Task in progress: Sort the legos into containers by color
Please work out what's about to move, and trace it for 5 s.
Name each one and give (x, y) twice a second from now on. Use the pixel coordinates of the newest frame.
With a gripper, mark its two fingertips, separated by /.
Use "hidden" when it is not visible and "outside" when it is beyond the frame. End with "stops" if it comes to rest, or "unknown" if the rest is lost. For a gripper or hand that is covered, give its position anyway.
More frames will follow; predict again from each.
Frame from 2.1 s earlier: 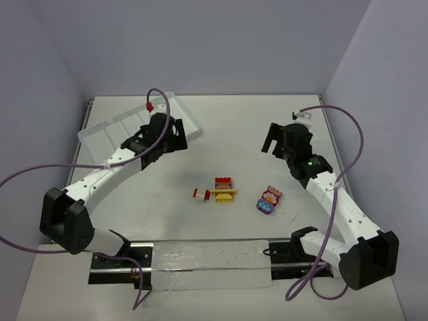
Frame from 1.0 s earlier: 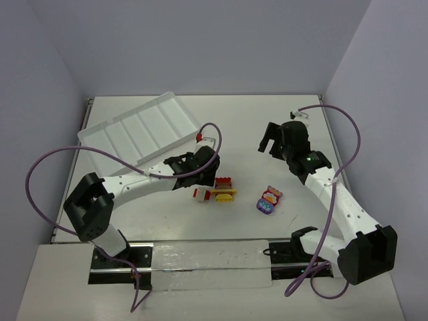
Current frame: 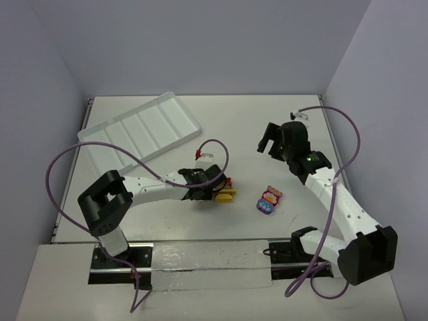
small white lego brick: hidden hidden (201, 153) (207, 149) (208, 148) (208, 149) (204, 145) (188, 134) (173, 104) (173, 105) (174, 113)
red curved lego brick: hidden hidden (208, 152) (215, 147) (216, 146) (217, 147) (216, 146) (221, 149) (235, 151) (241, 150) (240, 148)
robot's left gripper: (194, 192)/(205, 193) (199, 190)/(206, 191) (195, 158)/(203, 157) (205, 148)/(211, 147) (206, 146)/(211, 145) (208, 147)/(212, 146) (204, 144)/(209, 144) (186, 137)/(190, 135) (170, 100)/(176, 97) (170, 104)/(175, 101) (167, 113)/(178, 106)
robot's right gripper: (260, 144)/(282, 151) (260, 145)/(282, 152) (250, 149)/(270, 152) (237, 143)/(244, 144) (219, 148)/(225, 150) (215, 147)/(218, 147) (216, 145)/(216, 145) (225, 150)/(225, 150) (236, 152)/(236, 152) (242, 150)/(242, 150) (242, 148)/(242, 148)

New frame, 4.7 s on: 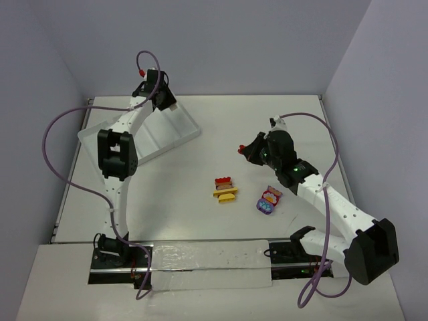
small white lego brick: (173, 106) (175, 118) hidden hidden (175, 119) stops
red curved lego brick: (242, 150) (238, 147) (225, 151) (217, 156) (217, 159) (205, 171) (198, 181) (199, 183) (196, 184) (194, 183) (170, 132)
robot's left gripper: (169, 106)/(175, 102) (166, 112)/(179, 105) (172, 108)/(191, 106) (176, 148)/(190, 150) (180, 144)/(192, 148) (156, 142)/(173, 137) (149, 147)/(167, 139) (183, 167)/(202, 170) (190, 182)/(205, 188) (194, 180)/(198, 182) (168, 124)/(173, 123)
robot's right gripper: (243, 150)/(243, 150) (240, 148)/(240, 148) (228, 151)/(228, 151) (216, 155)/(216, 155) (214, 156)/(214, 156) (192, 170)/(192, 170) (182, 175)/(198, 174) (251, 146)/(269, 152) (257, 149)/(276, 155) (254, 150)/(273, 156) (253, 150)/(272, 157)

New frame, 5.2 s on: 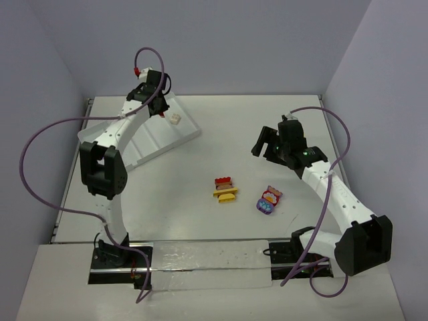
red curved lego brick: (161, 113) (152, 116) (157, 122) hidden hidden hidden hidden (157, 122) stops
red studded lego brick: (223, 181) (223, 181) (223, 181) (223, 181) hidden hidden (218, 173) (215, 169) (214, 168) (205, 165) (196, 161)
brown flat lego plate: (223, 184) (223, 184) (223, 184) (223, 184) hidden hidden (219, 177) (215, 174) (214, 173) (206, 169) (198, 165)
long yellow lego plate with brown brick: (225, 190) (225, 190) (225, 190) (225, 190) (225, 190) (225, 190) (223, 183) (219, 180) (217, 179) (210, 175) (202, 171)
yellow curved lego brick: (227, 198) (227, 198) (227, 198) (227, 198) (227, 198) (227, 198) (226, 191) (225, 189) (225, 189) (225, 191) (225, 192)
robot's left gripper: (157, 111)/(161, 109) (148, 115)/(152, 113) (152, 122)/(166, 117) (164, 141)/(178, 135) (167, 145)/(181, 139) (168, 145)/(182, 140) (195, 159)/(211, 156) (206, 172)/(216, 169) (211, 174)/(216, 171) (211, 172)/(213, 171) (193, 166)/(196, 163)
robot's right gripper: (253, 150)/(272, 157) (253, 153)/(272, 159) (251, 157)/(270, 162) (223, 189)/(243, 186) (218, 199)/(239, 195) (219, 197)/(235, 194) (218, 191)/(233, 186) (215, 189)/(229, 183) (215, 190)/(229, 183) (215, 191)/(228, 184) (220, 196)/(235, 191)

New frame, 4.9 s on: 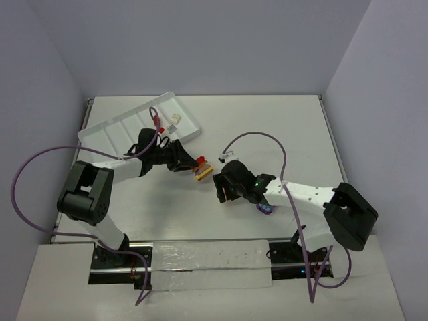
red studded lego brick: (198, 162) (187, 155) (182, 147) (182, 146) (182, 146) (182, 146) (183, 150) (182, 148) stops
brown flat lego plate: (200, 166) (189, 159) (185, 152) (185, 151) (185, 151) (185, 152) (186, 156) (185, 152) stops
long yellow lego plate with brown brick: (203, 172) (194, 165) (192, 156) (191, 156) (191, 157) (193, 159) (195, 164) (204, 170) (210, 170) (212, 176) (212, 180)
robot's left gripper: (195, 166)/(198, 164) (184, 161)/(187, 158) (179, 152)/(181, 149) (181, 153)/(181, 150) (181, 154)/(181, 151) (181, 155)/(181, 152) (182, 156)/(181, 154) (180, 154)/(180, 151) stops
robot's right gripper: (219, 194)/(233, 189) (212, 188)/(231, 183) (210, 156)/(224, 158) (199, 154)/(207, 158) (190, 152)/(197, 157) (185, 148)/(189, 152) (187, 151)/(189, 153) (200, 159)/(202, 162) (203, 156)/(209, 158) (208, 172)/(219, 175) (202, 148)/(211, 150)

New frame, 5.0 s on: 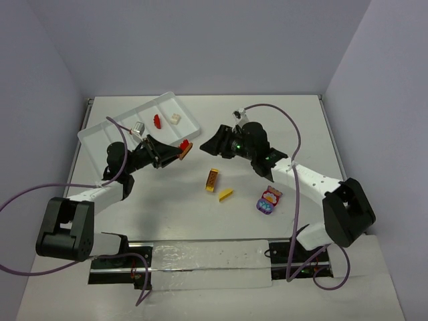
red studded lego brick: (183, 146) (184, 141) (186, 142) (183, 141) (181, 139) (175, 136) (165, 133) (160, 132) (163, 136) stops
brown flat lego plate: (186, 151) (187, 146) (188, 148) (195, 155) (201, 162) (210, 163) (223, 165) (229, 166) (219, 165) (191, 172) (188, 184)
robot's left gripper: (181, 153)/(182, 150) (183, 149)/(183, 146) (184, 150)/(184, 147) (185, 153)/(186, 150) (179, 144)/(179, 141) (161, 116)/(165, 112) (153, 132)/(158, 128) (150, 134)/(167, 125) (156, 126)/(169, 121) (151, 143)/(164, 137) (150, 148)/(166, 140)
robot's right gripper: (201, 147)/(210, 149) (189, 144)/(191, 147) (189, 144)/(189, 147) (191, 148)/(191, 151) (201, 157)/(202, 160) (216, 153)/(221, 155) (230, 159)/(236, 160) (231, 161)/(238, 162) (216, 159)/(223, 159) (186, 174)/(194, 173) (180, 178)/(195, 176)

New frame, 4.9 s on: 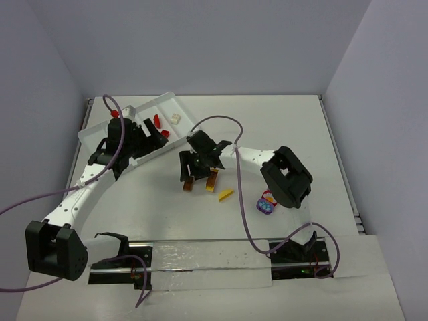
brown flat lego plate: (189, 184) (188, 183) (187, 183) (187, 183) (183, 180) (154, 149) (136, 129) hidden (140, 135) stops
robot's left gripper: (150, 147)/(166, 139) (162, 162)/(178, 157) (174, 176)/(194, 176) (181, 180)/(196, 181) (184, 177)/(189, 178) (149, 137)/(154, 135) (133, 126)/(138, 123) (139, 129)/(153, 123) (195, 165)/(214, 167) (204, 179)/(219, 182) (206, 177)/(215, 179)
robot's right gripper: (181, 180)/(195, 178) (209, 164)/(225, 163) (239, 149)/(255, 152) (238, 150)/(253, 152) (237, 150)/(253, 153) (236, 151)/(252, 153) (238, 150)/(254, 152) (241, 151)/(257, 153) (251, 150)/(268, 154) (250, 151)/(267, 155) (248, 152)/(265, 156)

